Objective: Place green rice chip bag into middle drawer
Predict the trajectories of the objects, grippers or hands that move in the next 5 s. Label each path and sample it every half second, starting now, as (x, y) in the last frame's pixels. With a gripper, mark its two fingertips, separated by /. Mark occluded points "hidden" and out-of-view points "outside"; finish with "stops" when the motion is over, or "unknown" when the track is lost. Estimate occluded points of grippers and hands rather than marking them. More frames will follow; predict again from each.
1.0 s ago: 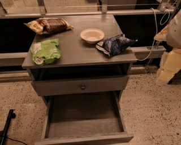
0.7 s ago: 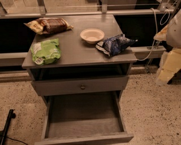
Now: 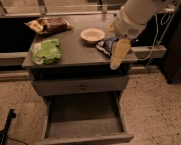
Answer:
green rice chip bag: (46, 52) (46, 52) (46, 52) (46, 52) (46, 52) (45, 52) (44, 52) (39, 52) (35, 52) (42, 56) (47, 64)
robot gripper: (108, 29)/(114, 68) (78, 29)/(90, 67) (77, 30)/(89, 67) (62, 31)/(74, 66) (53, 36)/(65, 66) (49, 41)/(58, 66) (45, 45)/(52, 66) (40, 48)/(46, 62) (39, 49)/(43, 56) (48, 52)/(51, 60) (57, 61)/(60, 69)

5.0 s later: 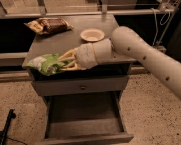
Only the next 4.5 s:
green rice chip bag: (47, 64) (59, 80) (77, 103) (83, 116) (85, 119) (85, 118) (86, 114) (86, 113) (85, 113) (85, 115)
robot gripper: (57, 61)/(60, 69) (73, 78)/(77, 86) (89, 95)/(92, 102) (92, 107)/(94, 112) (93, 111)/(95, 116) (94, 111)/(96, 116) (95, 111)/(96, 116) (94, 110)/(95, 115) (92, 109)/(93, 114) (92, 109)/(93, 115)

